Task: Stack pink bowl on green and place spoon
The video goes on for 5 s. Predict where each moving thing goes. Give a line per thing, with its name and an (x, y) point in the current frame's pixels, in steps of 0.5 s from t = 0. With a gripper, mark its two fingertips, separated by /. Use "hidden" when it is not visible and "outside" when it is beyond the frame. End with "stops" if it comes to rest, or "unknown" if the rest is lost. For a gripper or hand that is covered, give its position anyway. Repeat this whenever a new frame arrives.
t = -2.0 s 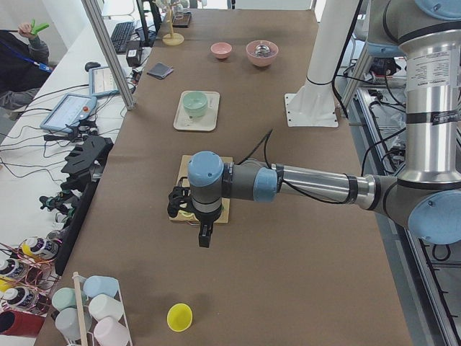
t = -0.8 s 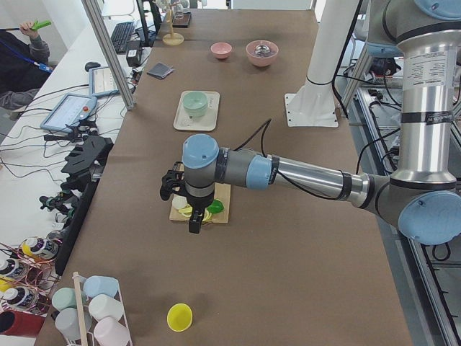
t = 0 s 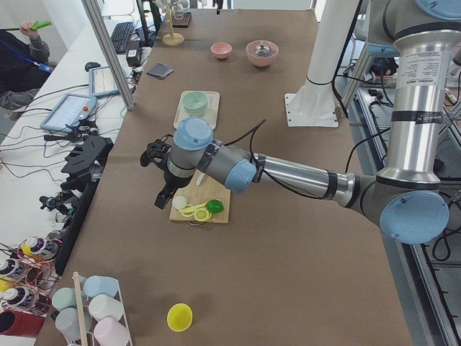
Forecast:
small pink bowl: (221, 50) (221, 50) (220, 51) (217, 52) (210, 55) (203, 58) (196, 63) (193, 79) (192, 90) (193, 93) (194, 96)
robot's right gripper: (219, 16)/(215, 9) (217, 36)/(216, 30) (217, 46)/(217, 41) (219, 45)/(219, 45) (218, 44)/(218, 44) (208, 44)/(208, 43) (196, 56)/(196, 56) (195, 70)/(195, 70) (194, 85)/(195, 84) (196, 88)/(196, 87) (197, 89)/(197, 89)

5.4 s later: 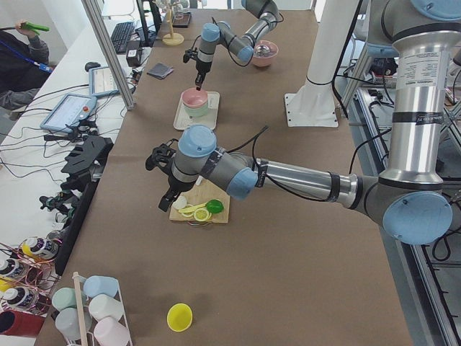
white spoon: (204, 174) (204, 174) (204, 174) (204, 174) (204, 174) (204, 174) (204, 174) (204, 174) (203, 174) (203, 168) (204, 156)
robot's left gripper: (166, 207)/(182, 188) (166, 208)/(182, 188) (166, 206)/(181, 186) (176, 201)/(184, 179) (189, 182)/(186, 162) (200, 180)/(192, 163) (208, 180)/(198, 166) (203, 178)/(193, 166) (204, 183)/(196, 174) (201, 177)/(199, 175) (200, 169)/(199, 168)
robot's right gripper: (197, 89)/(198, 89) (197, 90)/(198, 88) (194, 90)/(199, 82) (190, 77)/(195, 69) (189, 49)/(191, 42) (200, 22)/(199, 15) (220, 8)/(219, 2) (223, 6)/outside stops

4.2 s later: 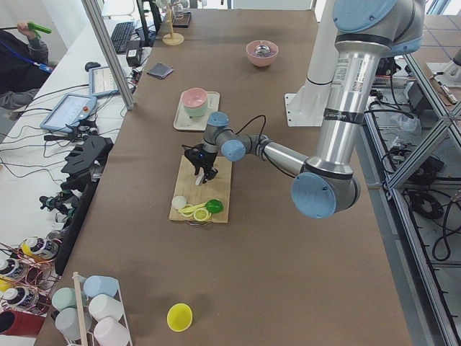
white spoon: (203, 174) (203, 162) (204, 151) (193, 124) (183, 99) (186, 99) (188, 101) (189, 103) stops
robot's left gripper: (204, 182)/(196, 174) (200, 174)/(199, 173) (197, 158)/(197, 157) (191, 125)/(190, 124) (179, 105)/(178, 104) (184, 104)/(183, 103) (188, 104)/(188, 103) (189, 104)/(188, 103) (191, 105)/(186, 98) (193, 110)/(189, 99) (184, 129)/(188, 117)
robot's right gripper: (223, 5)/outside (223, 5)/outside (225, 6)/outside (230, 7)/outside stops

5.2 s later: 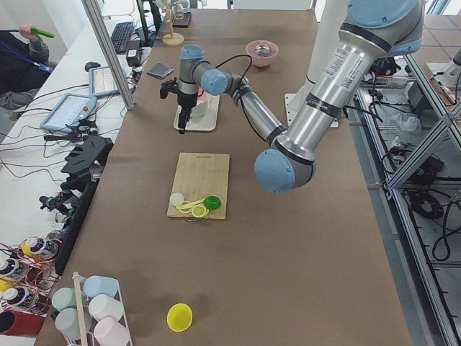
robot's left gripper: (178, 142)/(185, 130) (172, 190)/(185, 174) (192, 234)/(204, 211) (200, 253)/(210, 227) (206, 261)/(214, 235) (205, 258)/(213, 232) (203, 254)/(212, 228) stops

